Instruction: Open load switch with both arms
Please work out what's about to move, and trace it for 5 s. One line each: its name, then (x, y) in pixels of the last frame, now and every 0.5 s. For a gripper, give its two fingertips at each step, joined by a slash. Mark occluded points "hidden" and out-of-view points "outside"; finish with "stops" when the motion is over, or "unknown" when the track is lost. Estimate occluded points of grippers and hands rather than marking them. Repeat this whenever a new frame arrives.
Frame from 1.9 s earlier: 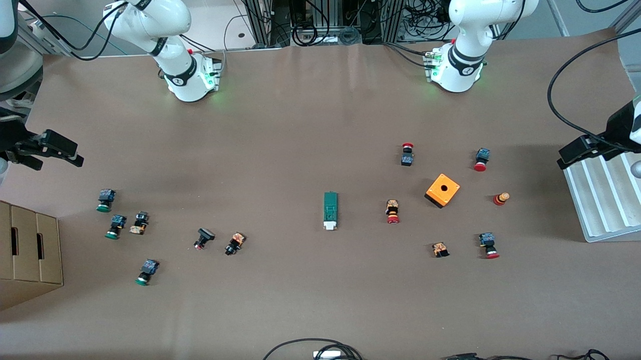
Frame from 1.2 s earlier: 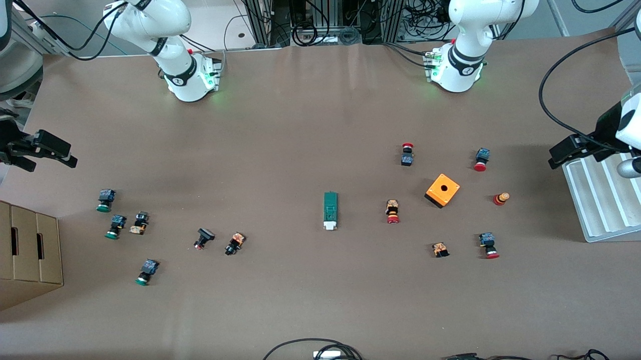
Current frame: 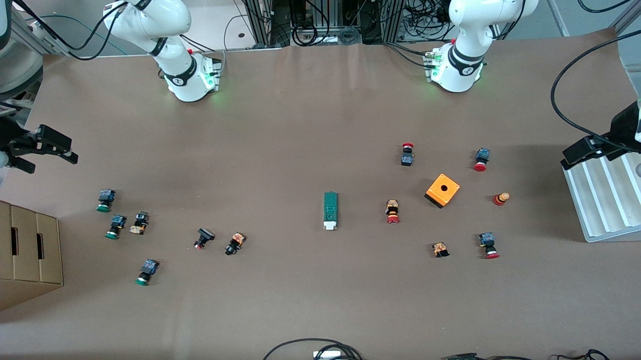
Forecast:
robot's left gripper: (565, 165)/(605, 157) (561, 164)/(602, 156) (535, 164)/(576, 159) (507, 174)/(546, 171) (481, 176)/(518, 175) (447, 170)/(482, 168) (414, 166)/(447, 163) (385, 153)/(421, 154) (368, 138)/(403, 135) (354, 127)/(388, 122) (348, 132)/(382, 125)

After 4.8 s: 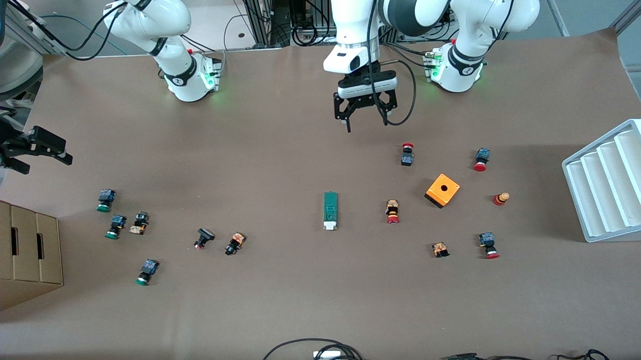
robot's left gripper: (351, 132)/(384, 125) (340, 139)/(372, 131) (341, 146)/(372, 136) (327, 149)/(358, 142) (314, 159)/(346, 153) (307, 151)/(338, 144) (313, 158)/(343, 152) (308, 155)/(338, 149) (303, 151)/(333, 147) (303, 154)/(331, 150) (304, 159)/(332, 154)

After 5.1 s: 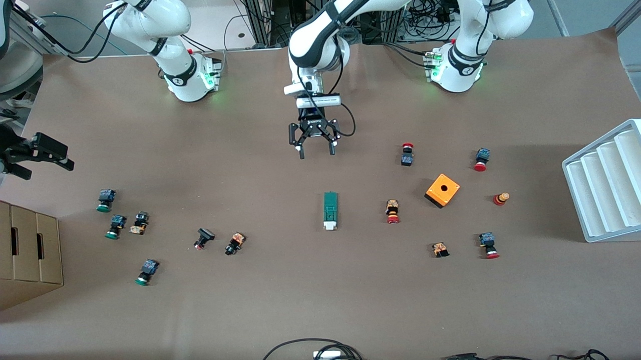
robot's left gripper: (304, 160)/(332, 156) (305, 163)/(333, 159) (309, 166)/(337, 162) (315, 175)/(342, 169) (316, 174)/(342, 169) (320, 177)/(345, 172) (322, 182)/(347, 177) (321, 187)/(346, 182) (319, 191)/(343, 186) (321, 195)/(345, 191) (322, 198)/(347, 194)
robot's right gripper: (32, 175)/(72, 167) (35, 176)/(73, 168) (37, 177)/(76, 169) (38, 178)/(77, 169) (39, 178)/(77, 169) (44, 179)/(82, 170) stops

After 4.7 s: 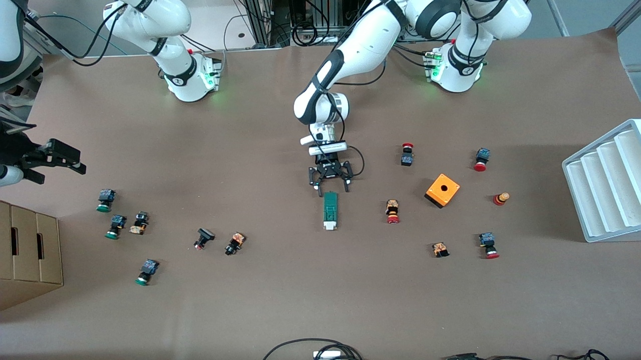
robot's right gripper: (46, 180)/(84, 171) (46, 180)/(84, 171) (46, 180)/(84, 171) (48, 181)/(86, 172) (52, 181)/(89, 172) (52, 182)/(89, 172) (52, 182)/(90, 172) (52, 182)/(90, 172) (52, 182)/(90, 172) (53, 182)/(91, 173) (75, 181)/(112, 172)

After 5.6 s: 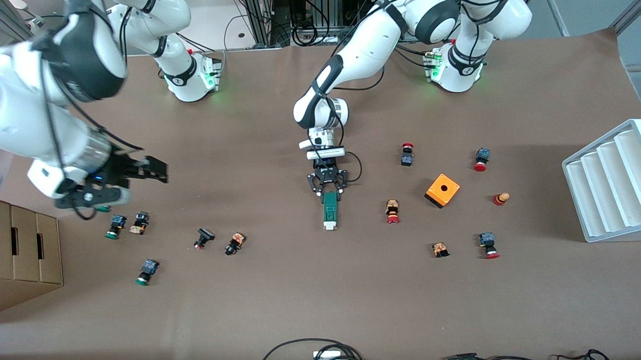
robot's right gripper: (131, 184)/(166, 180) (186, 188)/(220, 192) (238, 193)/(267, 208) (282, 196)/(301, 219) (311, 207)/(322, 233) (318, 209)/(327, 234) (332, 221)/(338, 245) (329, 219)/(335, 241) stops

